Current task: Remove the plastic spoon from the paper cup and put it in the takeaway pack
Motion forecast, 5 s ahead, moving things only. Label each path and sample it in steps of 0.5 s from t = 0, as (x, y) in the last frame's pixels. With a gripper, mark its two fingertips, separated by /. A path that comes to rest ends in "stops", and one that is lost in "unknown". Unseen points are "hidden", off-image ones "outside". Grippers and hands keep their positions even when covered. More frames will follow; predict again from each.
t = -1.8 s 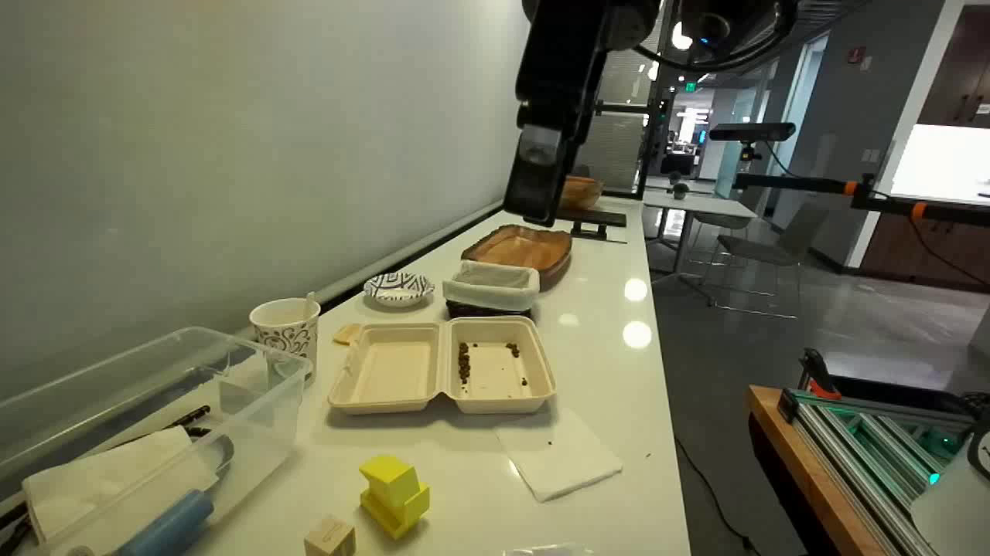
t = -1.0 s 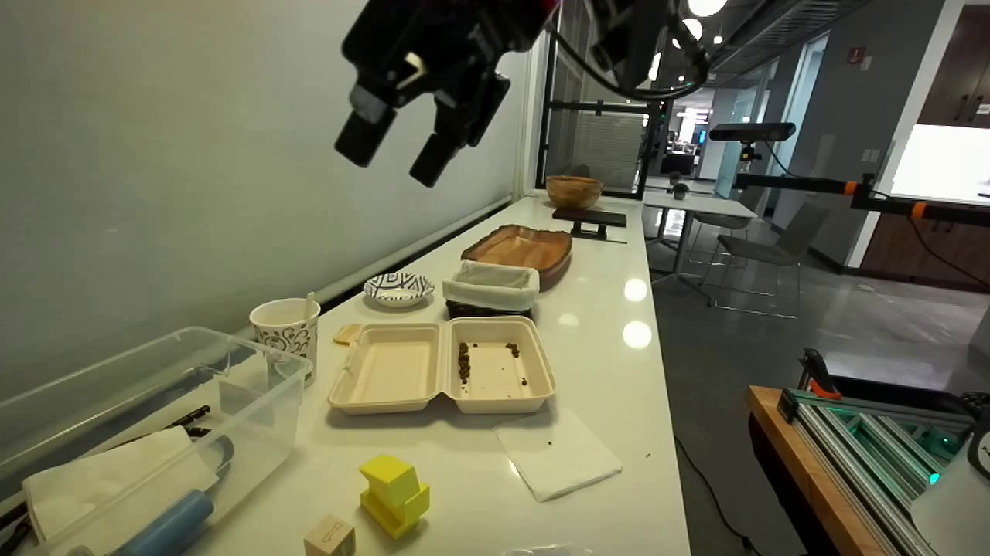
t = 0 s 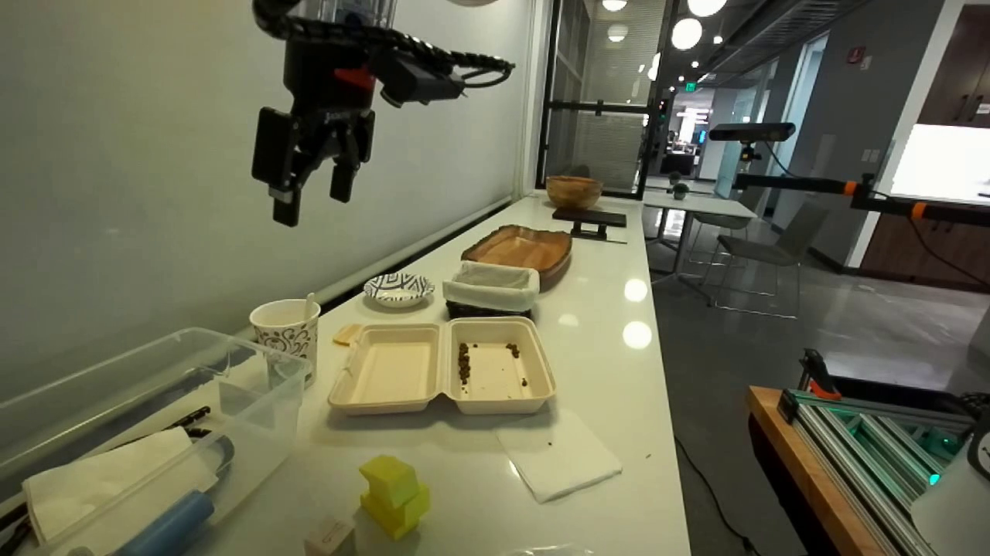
gripper: (338, 199)/(290, 222) (323, 207)/(287, 234) (325, 210)/(326, 240) (322, 239)/(345, 268) (318, 241)/(341, 270) (311, 266)/(344, 295) (289, 285)/(327, 310) (286, 294)/(315, 312) (284, 292)/(311, 307) (295, 301)/(307, 307) (300, 304)/(302, 305)

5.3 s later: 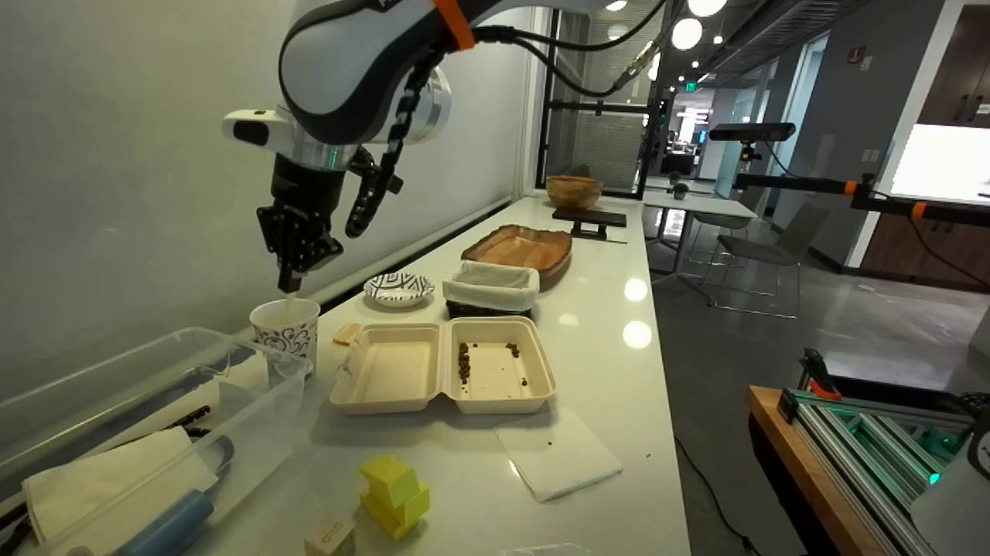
white plastic spoon: (283, 329) (274, 278) (320, 252) (396, 248) (415, 241) (471, 289) (504, 317) (501, 338) (491, 348) (497, 358) (498, 366)
gripper: (289, 289)/(291, 290) (278, 231)/(280, 232) (333, 198)/(334, 199) (413, 194)/(413, 194) (431, 193)/(431, 194) (469, 241)/(469, 242) (516, 272)/(516, 274) (496, 300)/(497, 303) (494, 317)/(495, 319) (500, 321)/(501, 326) (497, 313)/(504, 344)

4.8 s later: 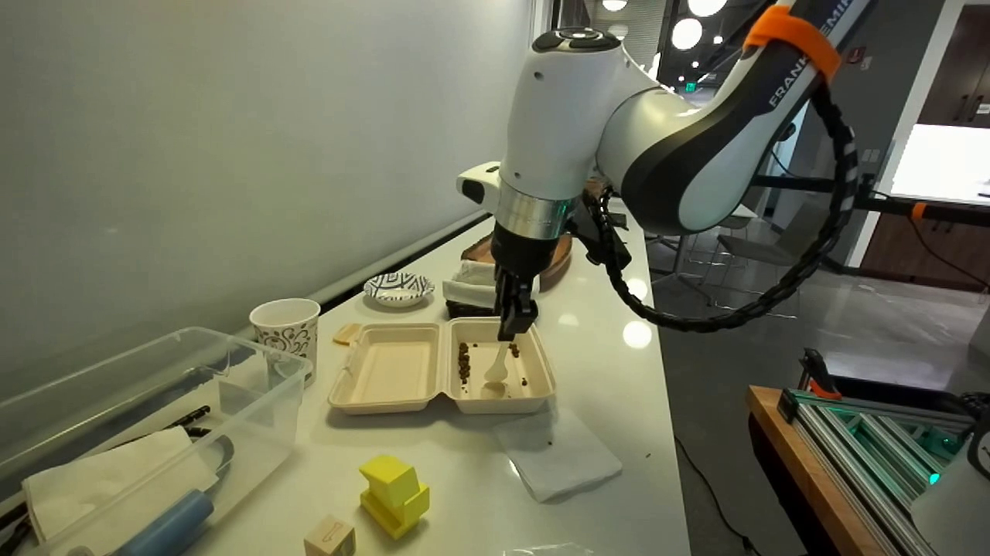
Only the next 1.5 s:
gripper: (498, 314)/(503, 337) (494, 324)/(501, 353) (490, 341)/(498, 379) (485, 357)/(490, 408)

